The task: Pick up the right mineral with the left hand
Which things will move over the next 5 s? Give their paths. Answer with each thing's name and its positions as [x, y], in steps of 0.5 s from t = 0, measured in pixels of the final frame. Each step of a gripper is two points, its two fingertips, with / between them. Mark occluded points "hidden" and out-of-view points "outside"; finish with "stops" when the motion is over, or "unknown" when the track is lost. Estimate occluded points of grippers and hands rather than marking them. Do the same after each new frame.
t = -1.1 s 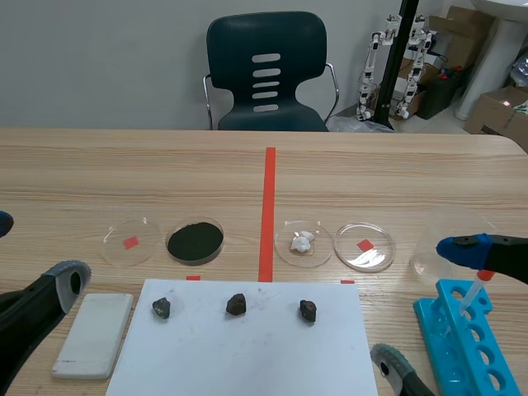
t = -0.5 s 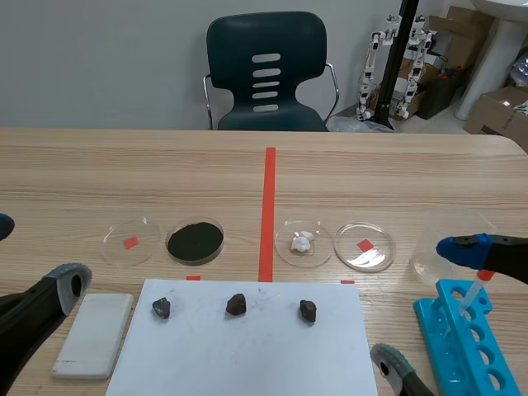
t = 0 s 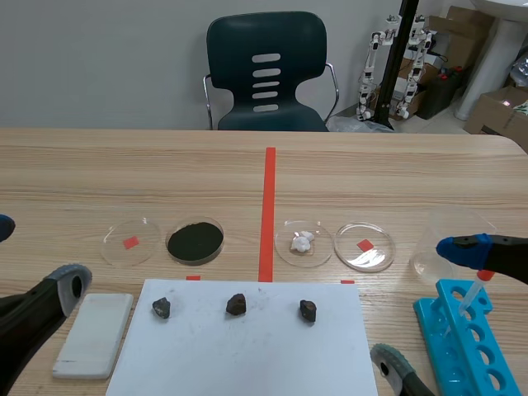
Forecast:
robot's left gripper: [19, 225]/[84, 266] [83, 247]/[147, 284] [167, 266]/[238, 295] [220, 266]/[292, 286] [272, 279]/[345, 300] [287, 285]/[358, 306] [281, 292]/[349, 313] [285, 295]/[337, 314] [293, 298]/[321, 309] [292, 297]/[320, 307] [302, 303]/[324, 312]

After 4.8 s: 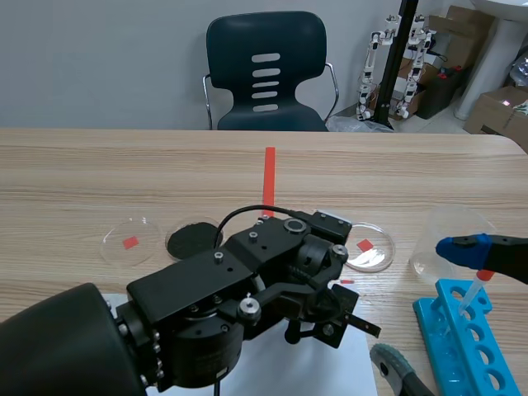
robot's left gripper: [297, 300]/[324, 311] [304, 299]/[325, 309] [306, 297]/[324, 305] [309, 301]/[320, 306] [300, 299]/[312, 303] [235, 242]/[248, 245] [124, 195]/[139, 199] [106, 240]/[120, 249] [101, 244]/[115, 253] stops

